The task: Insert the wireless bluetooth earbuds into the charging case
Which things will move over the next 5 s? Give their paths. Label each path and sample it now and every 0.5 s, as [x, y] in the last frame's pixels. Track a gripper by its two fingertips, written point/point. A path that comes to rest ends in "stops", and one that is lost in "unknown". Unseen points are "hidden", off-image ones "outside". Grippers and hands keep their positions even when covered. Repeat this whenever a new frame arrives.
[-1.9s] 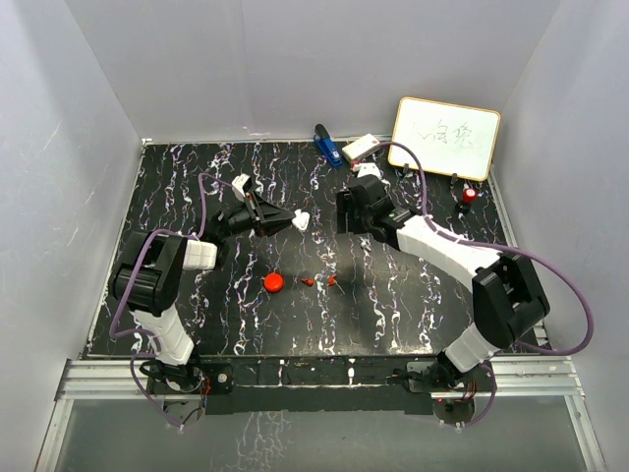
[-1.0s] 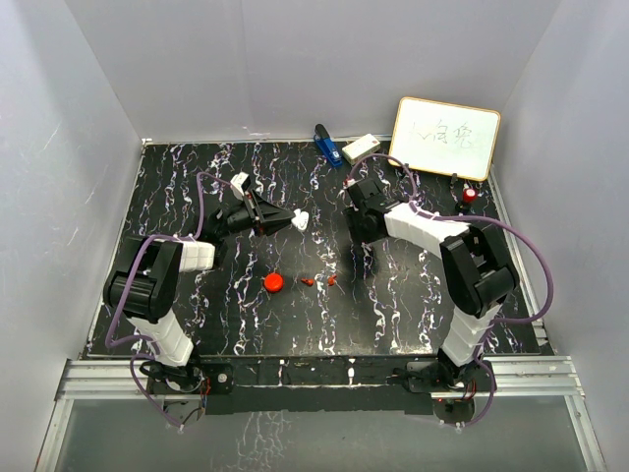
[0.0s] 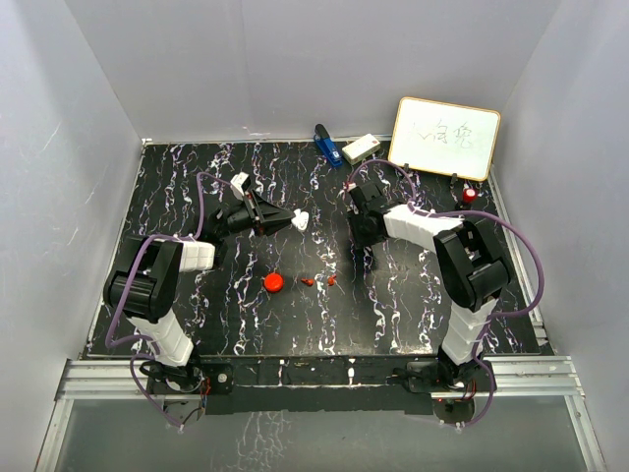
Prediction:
white charging case: [301, 220] [301, 220] [301, 220] [301, 220] [306, 218] [313, 215] [316, 207] stops
robot's left gripper: [295, 218]/[295, 216] [295, 218]/[295, 216] [295, 218]/[295, 216] [295, 220]/[295, 217] [301, 220]/[300, 218] [308, 213]/[307, 210] [312, 205]/[311, 202] stops
robot's right gripper: [359, 245]/[366, 243] [361, 243]/[365, 242] [360, 243]/[362, 242] [340, 205]/[342, 204] [328, 182]/[330, 182] [325, 178]/[326, 178] [322, 186]/[323, 185] [321, 190]/[323, 189] [320, 192]/[322, 191] stops

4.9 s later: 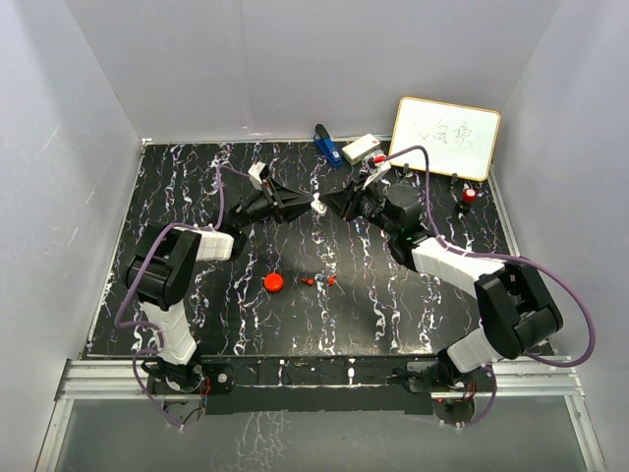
white charging case: [318, 205] [318, 204] [318, 202] [318, 195] [317, 192] [316, 197] [313, 202] [313, 203] [309, 202] [305, 200] [309, 203]
robot's left gripper: [315, 202]/[314, 200] [315, 203]/[315, 200] [315, 202]/[315, 199] [312, 193]/[311, 189] [315, 189]/[314, 186] [311, 194]/[310, 191] [309, 202]/[308, 199] [307, 206]/[307, 203] [294, 199]/[293, 195] [299, 207]/[300, 204] [304, 205]/[305, 202]
robot's right gripper: [321, 195]/[322, 194] [320, 197]/[323, 196] [319, 197]/[335, 190] [340, 222]/[366, 208] [318, 230]/[346, 213] [310, 217]/[338, 202] [307, 207]/[336, 193] [318, 200]/[348, 188] [345, 206]/[378, 197] [340, 200]/[372, 192] [337, 217]/[367, 209]

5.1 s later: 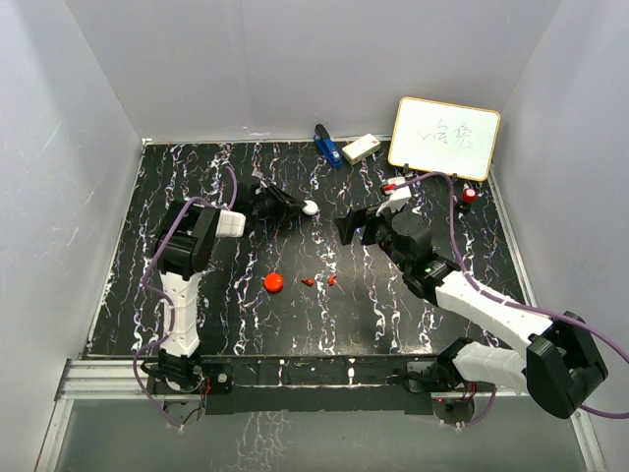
red charging case: [273, 282] [273, 282] [273, 282] [273, 282] [273, 282] [273, 282] [276, 280] [286, 272] stops
robot's left gripper: [304, 207]/[306, 204] [289, 202]/[304, 183] [258, 214]/[279, 199] [229, 223]/[248, 204] [223, 229]/[240, 209] [224, 231]/[240, 211] [227, 233]/[242, 213] [228, 233]/[243, 213] [231, 233]/[244, 214] [236, 239]/[248, 220] [237, 239]/[249, 221]
robot's right gripper: [336, 218]/[366, 210] [328, 237]/[356, 230] [306, 252]/[331, 241] [264, 279]/[286, 260] [264, 290]/[285, 269] [265, 283]/[285, 265] [272, 280]/[285, 269] [284, 256]/[305, 247] [297, 254]/[319, 244] [283, 252]/[303, 239] [277, 269]/[296, 255]

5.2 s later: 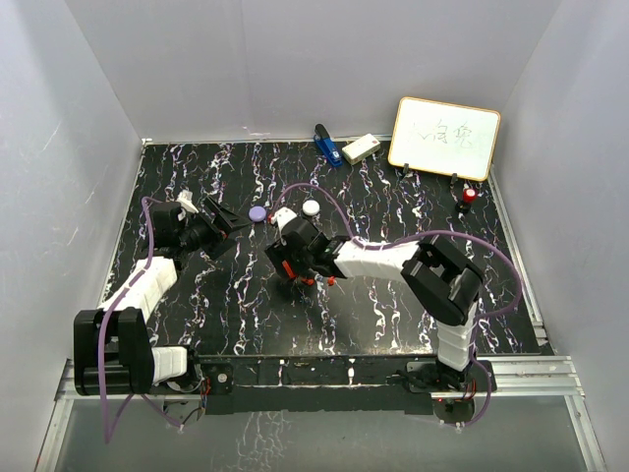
red charging case: [289, 269] [288, 270] hidden hidden hidden hidden hidden [295, 223] [304, 221] [311, 225] [310, 224]
robot's left gripper: [237, 240]/[249, 221] [238, 240]/[250, 221] [246, 242]/[255, 224] [268, 247]/[274, 232] [281, 242]/[284, 233] [285, 241]/[286, 236] [287, 239]/[288, 236] [295, 225]/[295, 222] [306, 221]/[305, 218] [311, 225]/[310, 222] [311, 223]/[311, 220]
robot's right gripper: [278, 271]/[297, 256] [281, 276]/[296, 264] [288, 273]/[299, 265] [280, 256]/[291, 247] [278, 246]/[289, 238] [278, 244]/[289, 236] [279, 244]/[297, 231] [313, 215]/[326, 211] [312, 223]/[320, 224] [314, 221]/[317, 223] [314, 219]/[316, 220]

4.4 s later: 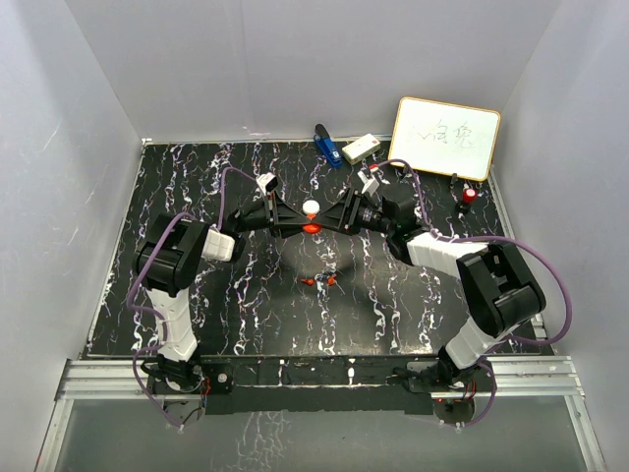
robot's right gripper: [313, 220]/[317, 223] [314, 219]/[316, 220] [320, 220]/[321, 222] [321, 217]/[322, 219] [321, 217]/[322, 218] [326, 210]/[340, 213] [320, 219]/[340, 217] [322, 222]/[343, 219] [317, 228]/[338, 225] [317, 232]/[339, 230] [322, 234]/[344, 231]

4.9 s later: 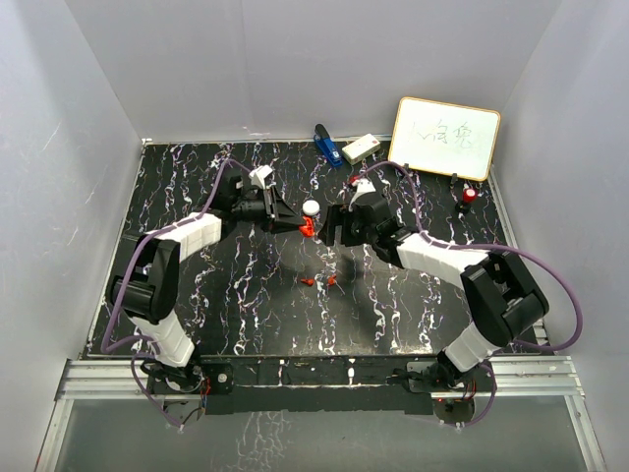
red charging case: [307, 227] [303, 224] [300, 220] [299, 219] [296, 220] [294, 220] [293, 221] [292, 222] [291, 221] stops
red earbud: [331, 280] [331, 280] [331, 280] [331, 280] hidden hidden hidden hidden hidden [322, 226] [317, 219]
robot's left gripper: [303, 224]/[305, 222] [295, 224]/[297, 221] [297, 221]/[298, 218] [297, 219]/[298, 217] [294, 221]/[295, 218] [291, 221]/[291, 219] stops
robot's right gripper: [320, 234]/[342, 231] [325, 232]/[347, 229] [327, 240]/[345, 235] [322, 262]/[336, 256] [324, 274]/[336, 268] [326, 285]/[335, 280] [326, 283]/[334, 279] [328, 280]/[331, 278] [324, 249]/[326, 248] [325, 222]/[326, 222] [315, 213]/[316, 214]

